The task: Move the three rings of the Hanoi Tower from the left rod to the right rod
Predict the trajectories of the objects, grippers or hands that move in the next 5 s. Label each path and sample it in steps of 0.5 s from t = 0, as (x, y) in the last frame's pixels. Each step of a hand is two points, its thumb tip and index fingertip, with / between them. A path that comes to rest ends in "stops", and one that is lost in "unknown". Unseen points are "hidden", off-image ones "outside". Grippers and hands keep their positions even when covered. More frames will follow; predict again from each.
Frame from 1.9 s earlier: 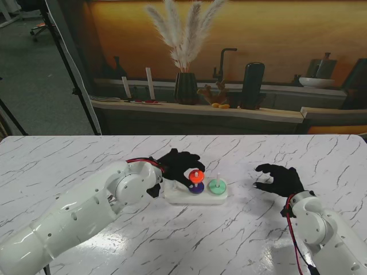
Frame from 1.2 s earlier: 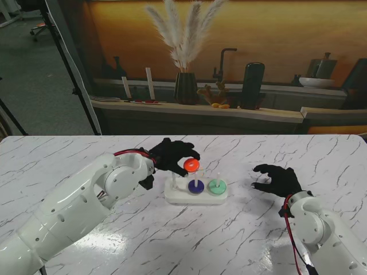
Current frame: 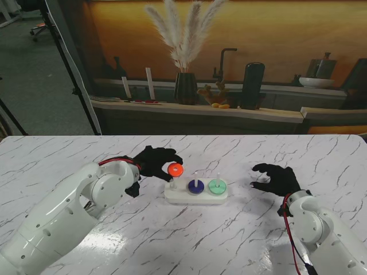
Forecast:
orange ring: (175, 170) (174, 170) (173, 170) (174, 172) (173, 175) (173, 180) (173, 184) stops
left robot hand: (171, 180)/(182, 163) (169, 180)/(180, 163) (168, 181)/(179, 164) (169, 182)/(179, 166) (169, 185)/(178, 168) (169, 190)/(178, 169) (170, 197)/(178, 171) (173, 191)/(182, 162) (182, 192)/(193, 164) (192, 194)/(204, 166) (192, 197)/(204, 170)

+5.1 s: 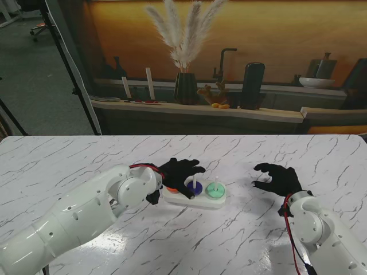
left robot hand: (192, 197)/(204, 171) (191, 198)/(205, 171) (189, 198)/(203, 174) (187, 198)/(201, 177) stops

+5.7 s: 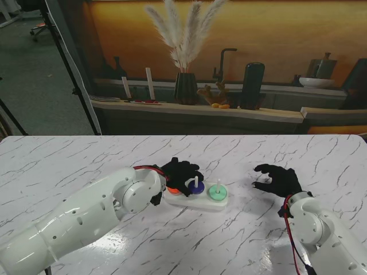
dark blue ring: (196, 187) (196, 182) (196, 178) (196, 174) (200, 172) (208, 173) (214, 176) (218, 178) (218, 179) (218, 180) (218, 182)
left robot hand: (189, 195)/(202, 179) (189, 190)/(202, 175) (189, 186)/(202, 170) (190, 182)/(203, 167) (193, 180)/(207, 164) (201, 181)/(215, 165) (207, 184)/(221, 168) (211, 186)/(224, 170) (211, 187)/(225, 171) stops

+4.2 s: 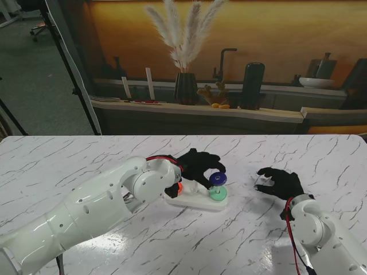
dark blue ring: (218, 179) (218, 181) (217, 182) (217, 183) (217, 184) (217, 187) (217, 192) stops
left robot hand: (211, 187)/(224, 171) (211, 189)/(224, 173) (210, 191)/(224, 175) (210, 191)/(224, 175) (211, 192)/(223, 176) (210, 194)/(223, 176) (207, 194)/(221, 171) (191, 182)/(203, 157) (180, 184)/(190, 159) (174, 191)/(180, 167) (171, 195)/(178, 172)

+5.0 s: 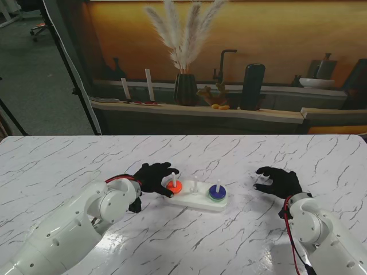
orange ring: (175, 187) (175, 187) (175, 187) (175, 186) (175, 185) (174, 183) (174, 179) (174, 174) (173, 168) (180, 167) (191, 168)
left robot hand: (171, 195)/(178, 172) (171, 199)/(177, 176) (173, 199)/(178, 176) (173, 196)/(179, 176) (172, 194)/(178, 176) (171, 191)/(177, 174) (170, 188)/(176, 171) (170, 182)/(175, 166) (170, 176)/(175, 160) (176, 176)/(182, 159) (187, 177)/(194, 160)

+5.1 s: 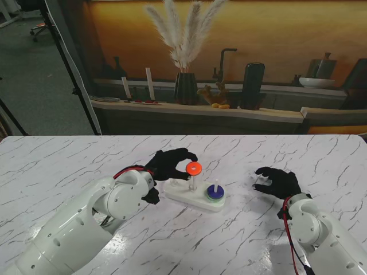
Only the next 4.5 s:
orange ring: (194, 168) (202, 169) (209, 173) (213, 176) (216, 179) stops
left robot hand: (189, 177)/(196, 160) (197, 178)/(205, 161) (204, 182)/(212, 165) (207, 184)/(216, 167) (210, 187)/(219, 171) stops

